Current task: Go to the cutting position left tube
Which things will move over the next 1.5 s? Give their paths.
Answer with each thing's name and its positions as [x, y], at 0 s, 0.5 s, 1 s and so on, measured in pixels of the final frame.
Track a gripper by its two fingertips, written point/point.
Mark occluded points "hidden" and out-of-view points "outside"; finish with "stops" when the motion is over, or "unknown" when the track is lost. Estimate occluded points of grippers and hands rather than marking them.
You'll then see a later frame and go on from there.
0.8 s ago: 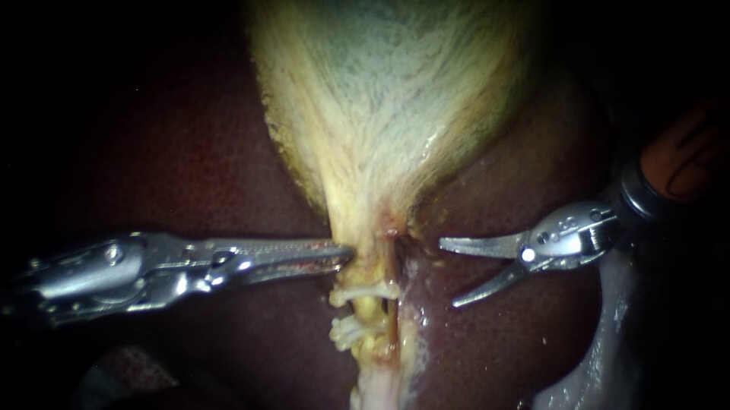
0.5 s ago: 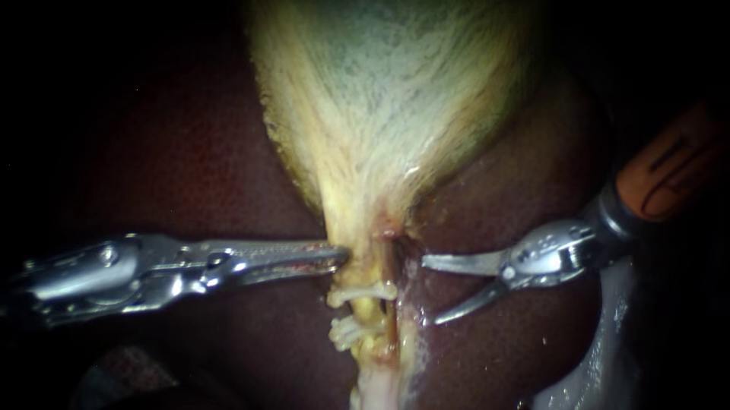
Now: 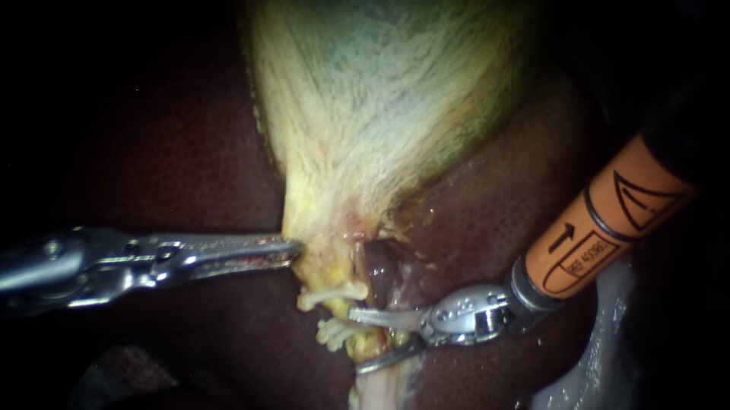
left gripper: [305, 245]/[297, 259] [309, 251]/[301, 264] [314, 256]/[306, 270] [317, 261]/[310, 274]
right gripper: [350, 313]/[356, 370] [329, 310]/[334, 366] [309, 307]/[313, 362] [292, 305]/[295, 359]

